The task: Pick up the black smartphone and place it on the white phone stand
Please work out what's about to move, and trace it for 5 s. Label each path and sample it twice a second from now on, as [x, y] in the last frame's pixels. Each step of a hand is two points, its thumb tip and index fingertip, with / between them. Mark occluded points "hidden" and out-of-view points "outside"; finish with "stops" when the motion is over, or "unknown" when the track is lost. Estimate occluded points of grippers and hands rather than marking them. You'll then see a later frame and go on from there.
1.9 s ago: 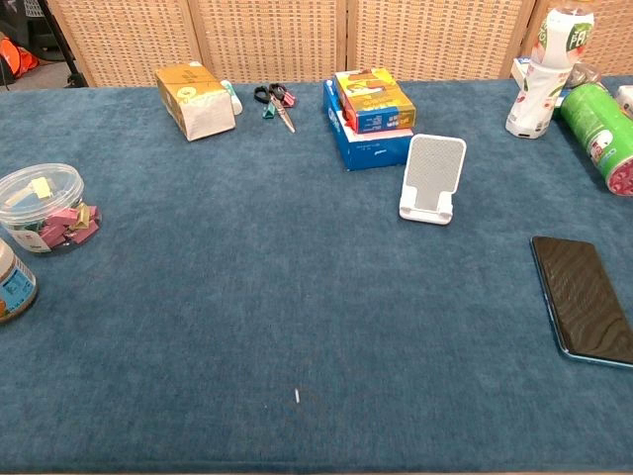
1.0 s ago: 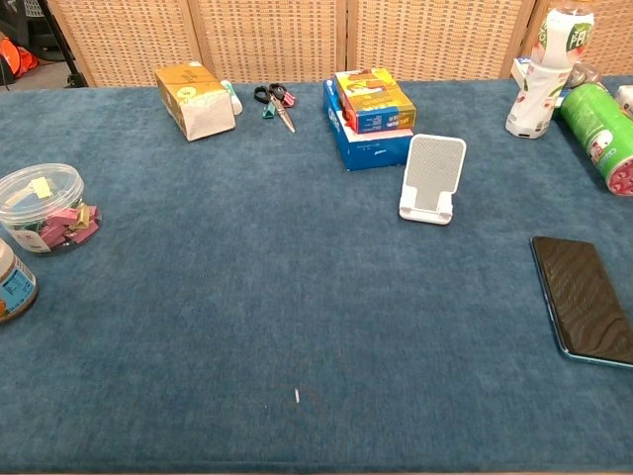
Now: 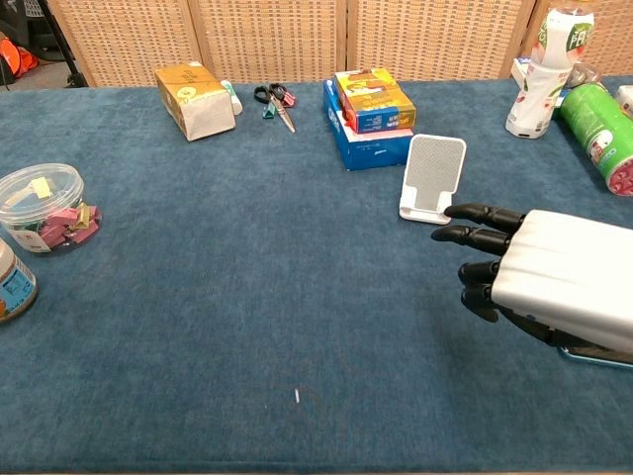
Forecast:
black smartphone: [584, 299] [584, 299] [589, 298] [608, 285] [627, 265] [631, 257] stops
silver and black robot hand: [502, 310]/[494, 320] [539, 323]/[520, 327] [572, 339]/[547, 335] [614, 343]/[600, 336] outside outside outside [631, 262]/[626, 195] [631, 277]/[605, 227] [631, 277]/[622, 218] [631, 277]/[629, 225]

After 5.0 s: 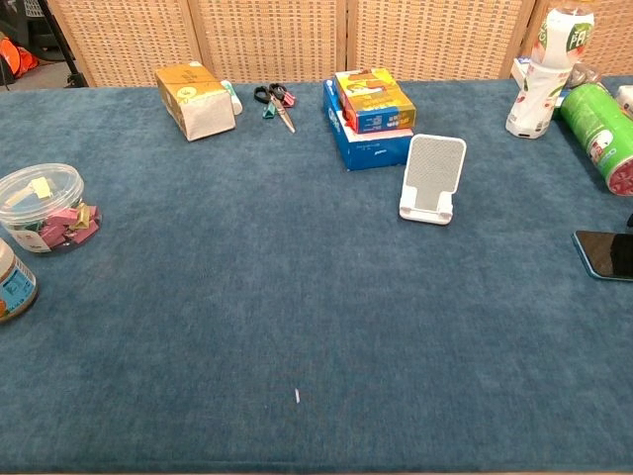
black smartphone: [631, 257] [631, 257] [631, 257] [631, 252] [622, 224] [600, 184] [551, 115] [461, 69] [439, 68] [436, 86] [449, 102]
silver and black robot hand: [631, 277]/[629, 225] outside outside outside outside outside [587, 136]/[592, 85] [492, 94]/[486, 42] [464, 96]/[444, 54] [458, 107]/[434, 77] [471, 117]/[428, 92]

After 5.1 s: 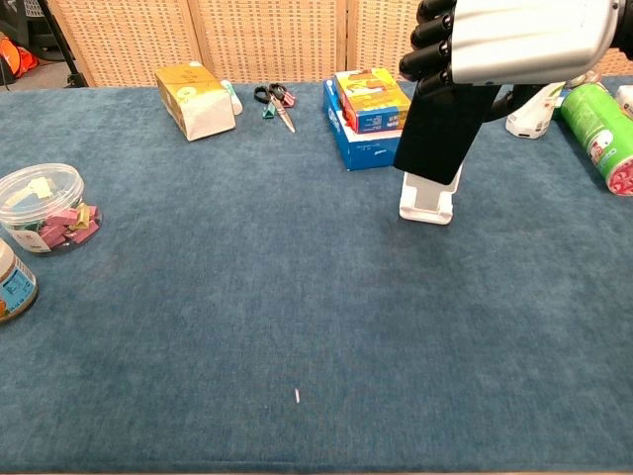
black smartphone: [452, 105] [465, 127] [461, 137] [447, 134] [446, 136] [444, 138] [436, 140] [440, 140] stops
silver and black robot hand: [474, 119]/[427, 95] [488, 136]/[439, 126] [484, 144]/[434, 135] [472, 141]/[420, 128] [471, 142]/[420, 127] [469, 135]/[418, 121] [464, 123]/[412, 116] [493, 127]/[442, 120] [541, 114]/[482, 91] [626, 75]/[579, 0] outside

